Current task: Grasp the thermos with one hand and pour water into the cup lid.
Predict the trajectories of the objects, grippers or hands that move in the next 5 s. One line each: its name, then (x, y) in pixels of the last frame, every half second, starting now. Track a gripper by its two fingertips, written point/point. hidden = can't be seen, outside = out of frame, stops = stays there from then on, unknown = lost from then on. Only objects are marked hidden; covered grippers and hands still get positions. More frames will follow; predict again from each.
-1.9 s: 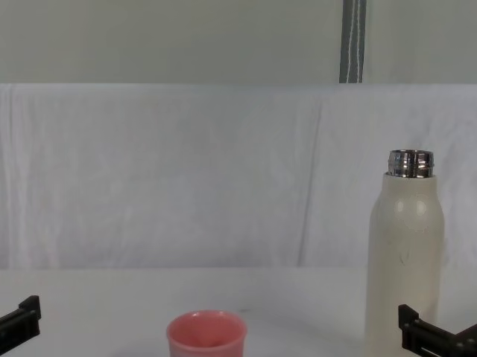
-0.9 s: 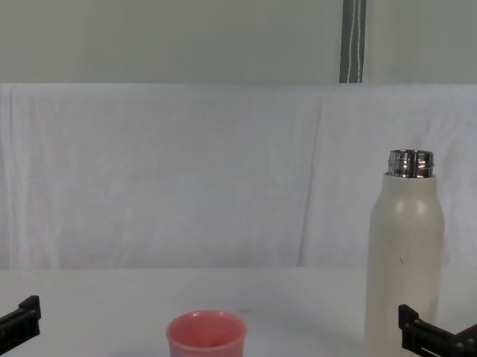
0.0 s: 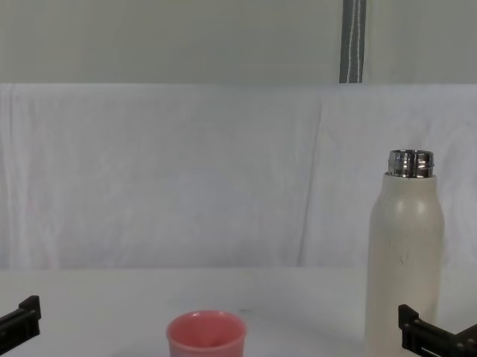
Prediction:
right gripper: (403, 316)/(476, 305) (403, 316)/(476, 305) (403, 316)/(476, 305) (403, 316)/(476, 305) (405, 318)/(476, 308) (404, 318)/(476, 309) (402, 299)/(474, 292) (398, 282)/(467, 276) (384, 282)/(451, 277) (368, 288)/(438, 284) (364, 289)/(434, 286)

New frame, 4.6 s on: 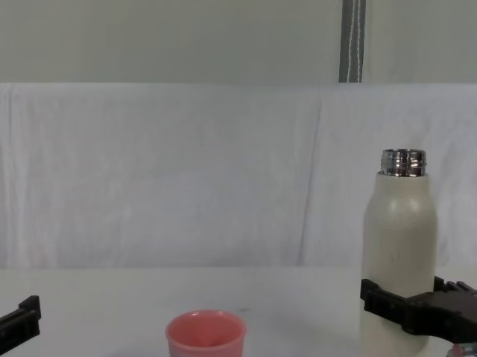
cream thermos bottle: (399, 272) (397, 272) (396, 272) (395, 272) (397, 261) (407, 235) (421, 224) (428, 229) (408, 236) (381, 245) (364, 257)
right gripper: (365, 289)/(435, 286) (363, 289)/(434, 286) (362, 288)/(432, 286) (361, 288)/(431, 286) (362, 277)/(432, 273) (373, 256)/(444, 244) (391, 254)/(460, 225) (402, 263)/(465, 218) (388, 274)/(442, 212) (362, 285)/(408, 210) (360, 297)/(393, 216)

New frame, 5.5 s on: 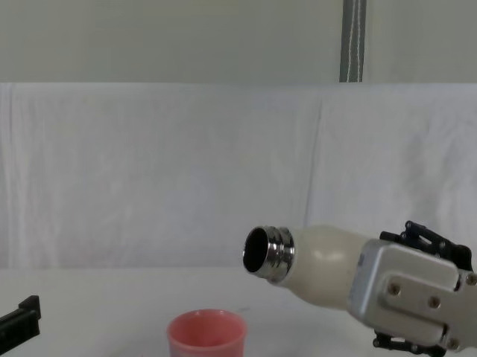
cream thermos bottle: (359, 276) (350, 282) (343, 277) (343, 264) (340, 257) (338, 254) (338, 257) stops
right gripper: (361, 318)/(383, 236) (357, 326)/(372, 244) (352, 322)/(363, 239) (350, 308)/(360, 225) (349, 302)/(356, 219) (347, 298)/(354, 215) (347, 301)/(353, 218) stops

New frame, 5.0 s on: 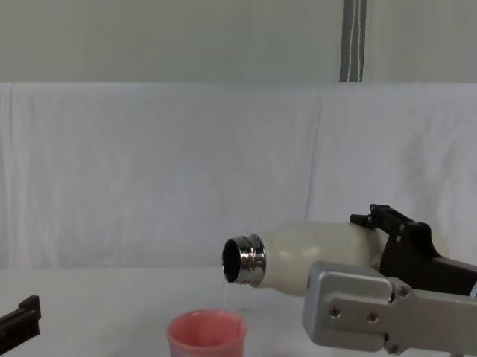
cream thermos bottle: (338, 259) (338, 257) (338, 258) (338, 259) (337, 261) (337, 262) (338, 263) (335, 266) (332, 266) (335, 263) (353, 251)
right gripper: (348, 303)/(353, 219) (347, 300)/(353, 217) (347, 301)/(353, 218) (347, 302)/(352, 219) (347, 303)/(352, 220) (347, 304)/(352, 221) (348, 306)/(352, 222) (346, 307)/(350, 224) (342, 308)/(348, 225) (342, 307)/(356, 225) (347, 292)/(382, 212)

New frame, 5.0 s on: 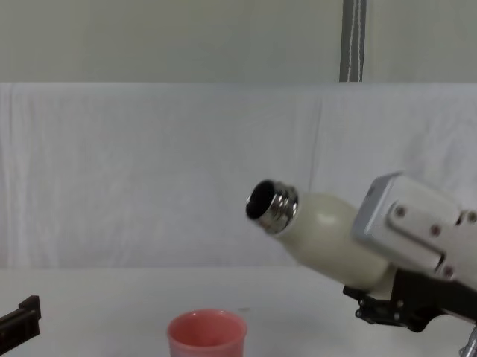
cream thermos bottle: (353, 251) (377, 233) (400, 221) (416, 220) (423, 224) (424, 230) (424, 236) (423, 241) (422, 248) (421, 255) (420, 262)
right gripper: (347, 292)/(382, 212) (356, 269)/(408, 212) (370, 254)/(437, 219) (384, 247)/(455, 226) (389, 248)/(461, 234) (390, 251)/(462, 240) (389, 255)/(461, 246) (389, 259)/(460, 252) (388, 266)/(459, 260) (386, 273)/(457, 268) (385, 280)/(456, 276)

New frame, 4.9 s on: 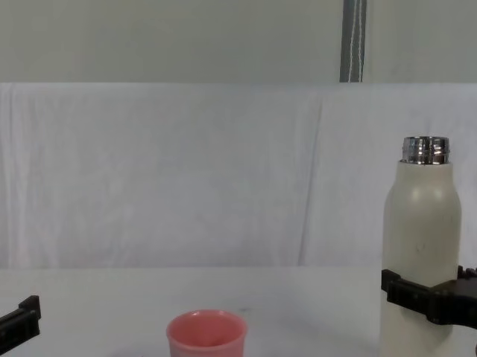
cream thermos bottle: (420, 261) (419, 264) (412, 263) (404, 267) (401, 269) stops
right gripper: (385, 280)/(456, 275) (385, 282)/(455, 278) (377, 280)/(447, 276) (370, 283)/(439, 279) (367, 285)/(436, 280) (367, 286)/(436, 281) (367, 286)/(436, 281) (367, 286)/(437, 281) (367, 286)/(437, 280) (370, 293)/(438, 286) (377, 307)/(443, 298)

